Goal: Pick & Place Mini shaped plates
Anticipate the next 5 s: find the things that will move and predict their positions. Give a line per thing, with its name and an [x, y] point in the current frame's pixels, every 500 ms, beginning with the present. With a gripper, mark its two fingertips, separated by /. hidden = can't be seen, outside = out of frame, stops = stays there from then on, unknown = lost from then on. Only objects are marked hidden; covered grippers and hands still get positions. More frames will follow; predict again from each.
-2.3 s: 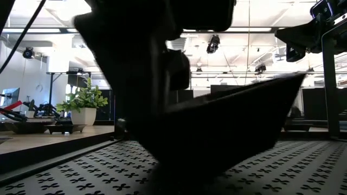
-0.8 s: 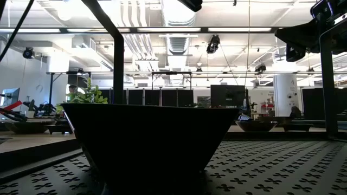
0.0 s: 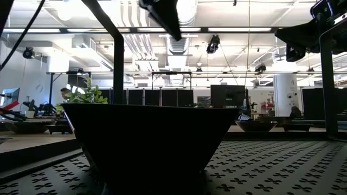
robot's left gripper: [176, 40]/[178, 40] [146, 35]/[147, 35] [135, 41]/[136, 40] [137, 40]/[138, 39] [136, 29]/[137, 27] [140, 15]/[141, 14] [141, 5]/[142, 3] stops
robot's right gripper: [275, 33]/[275, 33] [275, 33]/[275, 33] [273, 24]/[273, 24] [268, 22]/[268, 22] [260, 35]/[260, 35] [254, 52]/[254, 52] [251, 54]/[252, 54] [241, 60]/[243, 62] [246, 88]/[249, 89] [253, 111]/[255, 110] [257, 124]/[258, 123]

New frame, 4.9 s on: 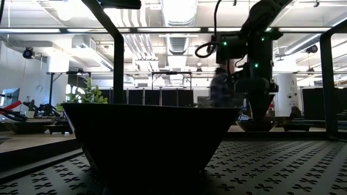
black oval dish: [256, 126] [255, 126] [254, 126] [249, 122] [250, 107] [250, 93] [252, 98] [254, 103] [256, 119] [257, 131] [256, 131]
robot's right gripper: [257, 123]/[259, 122] [258, 125]/[259, 125] [256, 125]/[256, 125] [246, 115]/[246, 115] [236, 91]/[236, 91] [245, 84]/[245, 84] [246, 89]/[246, 89] [244, 96]/[244, 96] [240, 107]/[240, 107] [241, 118]/[241, 118] [240, 117]/[240, 117]

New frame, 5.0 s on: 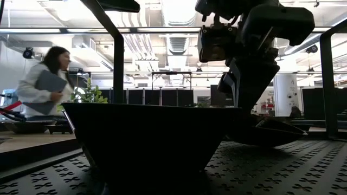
black oval dish: [256, 131] [256, 131] [253, 134] [252, 136] stops
robot's right gripper: [240, 117]/[240, 117] [239, 117]/[239, 117] [240, 116]/[238, 117] [242, 111]/[238, 114] [224, 67]/[223, 70] [245, 63]/[245, 64] [270, 90]/[271, 90] [295, 110]/[296, 110] [297, 118]/[301, 117] [297, 127]/[300, 126] [294, 126]/[296, 126]

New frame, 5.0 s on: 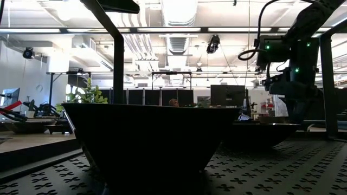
black footed rectangular plate: [296, 127] [292, 125] [264, 103] [247, 74] [277, 52] [323, 57] [344, 99] hidden hidden hidden hidden
robot's right gripper: [294, 126]/[296, 126] [293, 125]/[293, 125] [263, 101]/[263, 101] [246, 71]/[246, 71] [260, 47]/[260, 47] [311, 59]/[310, 59] outside outside outside outside outside/[265, 7]

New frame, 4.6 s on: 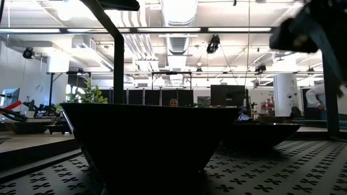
robot's left gripper: [139, 8]/[139, 6] [139, 8]/[139, 6] [139, 10]/[138, 8] [141, 10]/[141, 8] [156, 27]/[157, 25] [160, 38]/[162, 37] [158, 43]/[160, 42] [159, 44]/[161, 42] [160, 69]/[162, 67] [154, 89]/[156, 88] [153, 97]/[156, 96]

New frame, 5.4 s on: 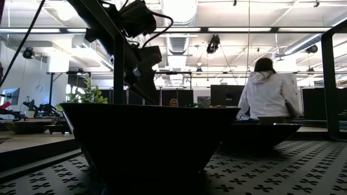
glossy black angular bowl: hidden hidden hidden hidden hidden hidden hidden hidden [170, 76] [159, 42] [147, 8]
robot's left gripper: [154, 104]/[157, 104] [154, 115]/[157, 114] [156, 112]/[159, 112] [158, 111]/[162, 110] [156, 122]/[160, 121] [156, 125]/[160, 125] [158, 125]/[158, 125] [161, 109]/[161, 109] [162, 72]/[162, 72] [152, 39]/[152, 39] [138, 16]/[138, 16]

